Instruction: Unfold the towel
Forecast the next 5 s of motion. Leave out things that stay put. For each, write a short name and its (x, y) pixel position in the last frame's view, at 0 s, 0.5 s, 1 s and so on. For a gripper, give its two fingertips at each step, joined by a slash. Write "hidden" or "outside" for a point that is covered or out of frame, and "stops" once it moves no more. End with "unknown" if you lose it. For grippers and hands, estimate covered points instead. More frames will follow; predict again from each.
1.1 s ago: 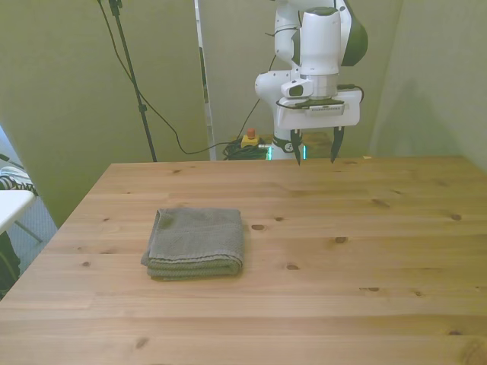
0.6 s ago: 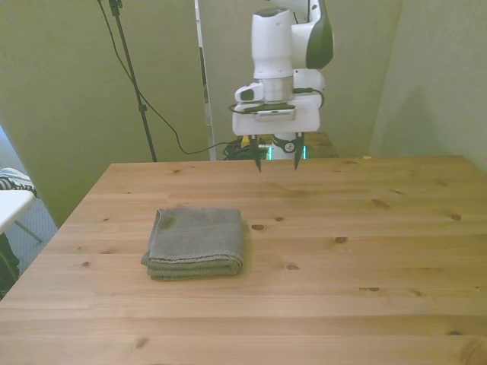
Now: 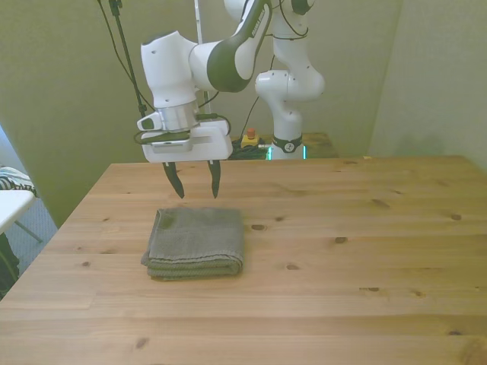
gray towel: (195, 243) (195, 243) (195, 243) (195, 243) (195, 243) (195, 243) (195, 243) (197, 245) (201, 246) (213, 244) (233, 244)
gripper: (188, 194)/(219, 194) (150, 193)/(179, 194) (159, 195)/(185, 195) (150, 210)/(175, 206) (153, 212)/(177, 204) (156, 212)/(178, 204) (160, 212)/(174, 207) (170, 218)/(172, 217) (179, 213)/(179, 213) (251, 203)/(251, 203) (301, 195)/(301, 195)

